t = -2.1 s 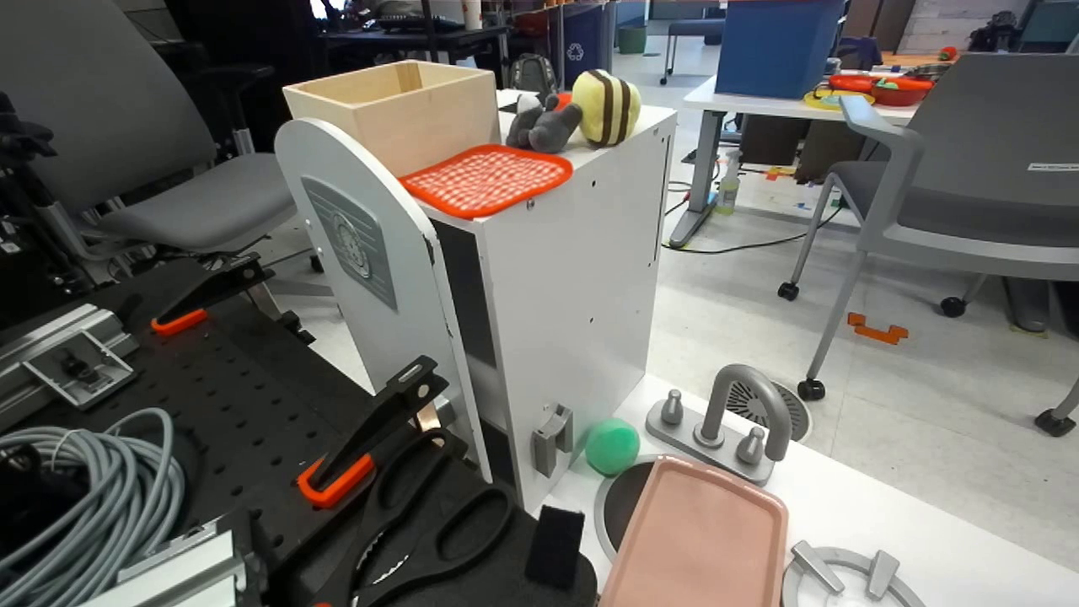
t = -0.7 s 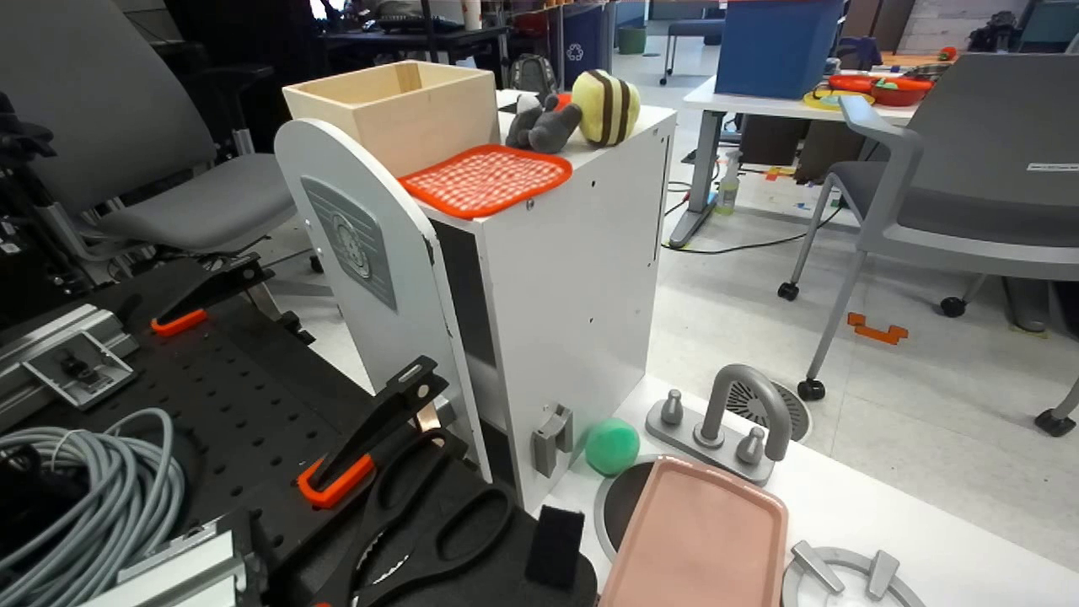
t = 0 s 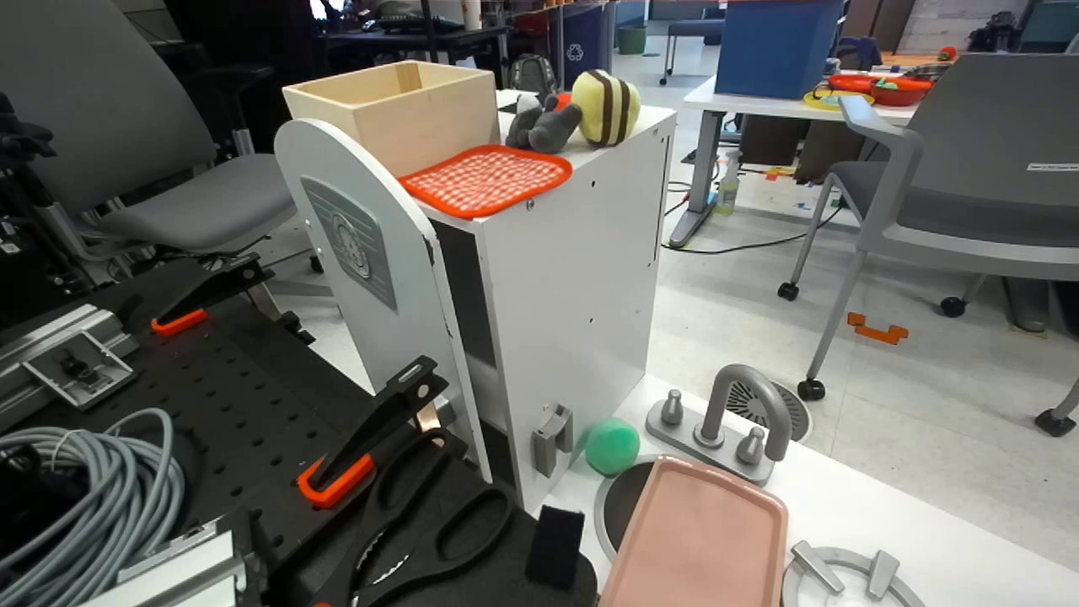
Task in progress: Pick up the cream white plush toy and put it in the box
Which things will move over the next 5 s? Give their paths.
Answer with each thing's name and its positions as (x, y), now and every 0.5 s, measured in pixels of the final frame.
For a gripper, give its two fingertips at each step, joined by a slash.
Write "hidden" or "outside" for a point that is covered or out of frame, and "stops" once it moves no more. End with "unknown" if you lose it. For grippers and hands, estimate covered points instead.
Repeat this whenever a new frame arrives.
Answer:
black robot gripper: outside outside outside outside outside outside (599, 37)/(564, 29) (601, 38)/(567, 30) (604, 37)/(570, 28) (614, 40)/(580, 32) (621, 56)/(588, 46)

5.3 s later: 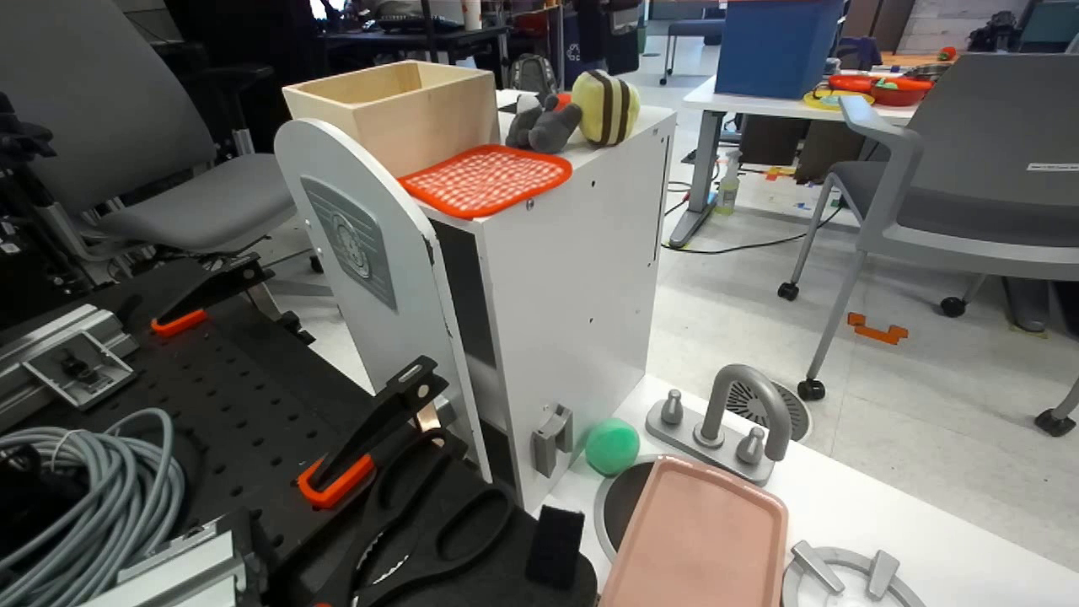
pale yellow striped bee plush: (605, 108) (605, 108) (606, 110) (609, 114) (609, 112) (598, 82) hidden hidden hidden (398, 110) (398, 110)
black robot gripper: (624, 71)/(592, 59) (618, 82)/(592, 70) (615, 91)/(595, 79) (615, 101)/(604, 91) (614, 97)/(606, 90) (602, 66)/(596, 60) outside outside outside outside outside

